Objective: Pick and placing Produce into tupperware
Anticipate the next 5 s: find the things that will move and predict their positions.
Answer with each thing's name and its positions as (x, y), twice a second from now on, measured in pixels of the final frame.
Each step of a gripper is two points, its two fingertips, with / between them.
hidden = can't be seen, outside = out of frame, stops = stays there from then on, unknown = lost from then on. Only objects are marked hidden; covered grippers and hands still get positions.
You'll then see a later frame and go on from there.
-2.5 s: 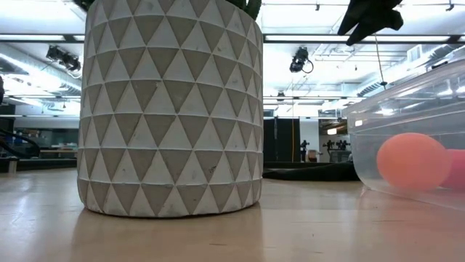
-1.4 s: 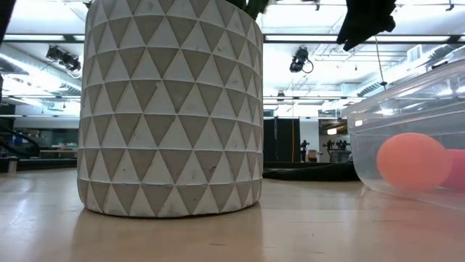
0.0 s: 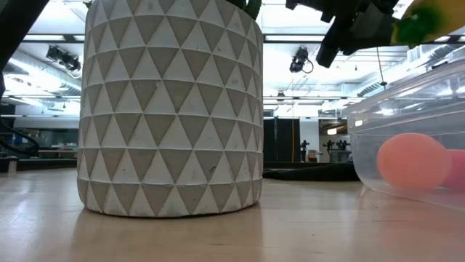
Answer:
yellow toy fruit with green leaves: (434, 16) (442, 44) (440, 46) hidden (459, 175) stops
round orange toy fruit: (413, 162) (413, 162) (413, 162) (398, 161) stops
pink toy produce: (456, 170) (456, 170) (456, 170) (447, 169) stops
robot's left gripper: (429, 40)/outside (440, 65)/outside (439, 65)/outside (407, 108)/(448, 77) (435, 37)/outside (390, 4)/outside outside outside outside (202, 31)/(202, 21) (188, 83)/(189, 78)
robot's right gripper: (340, 50)/(346, 54) (339, 50)/(346, 54) (337, 49)/(344, 53) (337, 49)/(344, 53) (338, 49)/(344, 53) (342, 44)/(347, 49) (348, 35)/(354, 41) (349, 36)/(355, 42) (349, 36)/(355, 43) (343, 33)/(350, 41) (333, 43)/(343, 51)

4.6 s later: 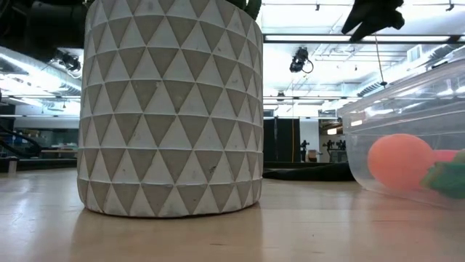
robot's left gripper: (200, 47)/(201, 38) (182, 93)/(183, 87) (163, 119)/(161, 113) (165, 127)/(158, 126) (180, 130)/(177, 128) (200, 145)/(197, 144) (200, 163)/(195, 163) (206, 159)/(200, 160) (206, 159)/(199, 160) (204, 163)/(199, 161) (215, 174)/(210, 171)
robot's right gripper: (342, 34)/(349, 42) (329, 46)/(339, 53) (313, 48)/(325, 57) stops

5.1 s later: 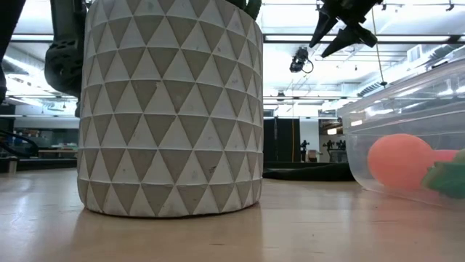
robot's left gripper: (217, 172)/(212, 170) (214, 177)/(210, 176) (215, 176)/(211, 175) (216, 174)/(214, 173) (220, 160)/(218, 158) (228, 121)/(226, 117) (261, 79)/(260, 75) (290, 17)/(291, 8) outside (395, 10)/outside (396, 58)/(410, 44)

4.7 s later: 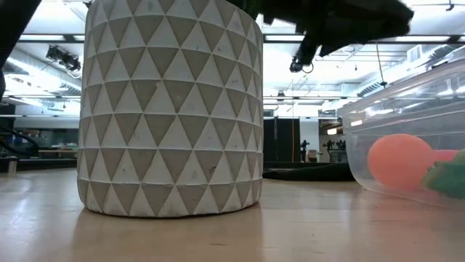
round orange toy fruit: (401, 162) (401, 162) (418, 162) (426, 162) stops
pink toy produce: (445, 169) (445, 169) (458, 170) hidden hidden hidden hidden hidden hidden hidden hidden
robot's left gripper: (395, 35)/(407, 20) (384, 81)/(397, 71) (374, 100)/(390, 88) (372, 45)/(387, 26) outside outside (160, 0)/outside outside outside stops
robot's right gripper: (311, 49)/(319, 56) (311, 48)/(319, 55) (311, 48)/(319, 55) (311, 48)/(319, 55) (310, 46)/(317, 54) (288, 67)/(293, 74) (264, 79)/(268, 90) (245, 117)/(250, 126) (247, 134)/(247, 138) (252, 136)/(247, 139) (240, 142)/(236, 146)

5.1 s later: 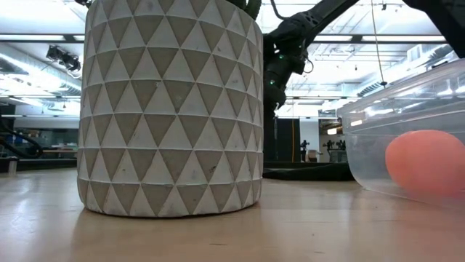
robot's right gripper: (241, 144)/(237, 148) (240, 154)/(236, 158) (237, 155)/(234, 158) (237, 154)/(234, 157) (237, 156)/(235, 158) (237, 157)/(235, 159) (236, 158)/(236, 158) (236, 158)/(236, 158) (229, 155)/(228, 157) (227, 154)/(229, 159) (216, 147)/(223, 156)

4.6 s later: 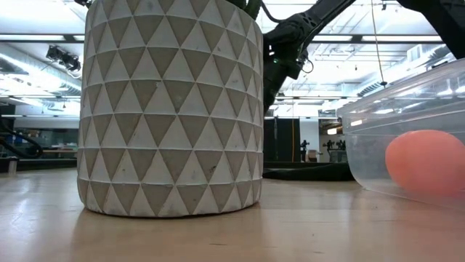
robot's right gripper: (223, 152)/(227, 158) (213, 145)/(221, 154) (207, 141)/(216, 151) (193, 148)/(204, 157) (199, 162)/(208, 168) (208, 159)/(214, 165) (210, 160)/(215, 165) (214, 154)/(221, 163) (216, 156)/(221, 163) (219, 160)/(220, 160) (215, 159)/(217, 161)

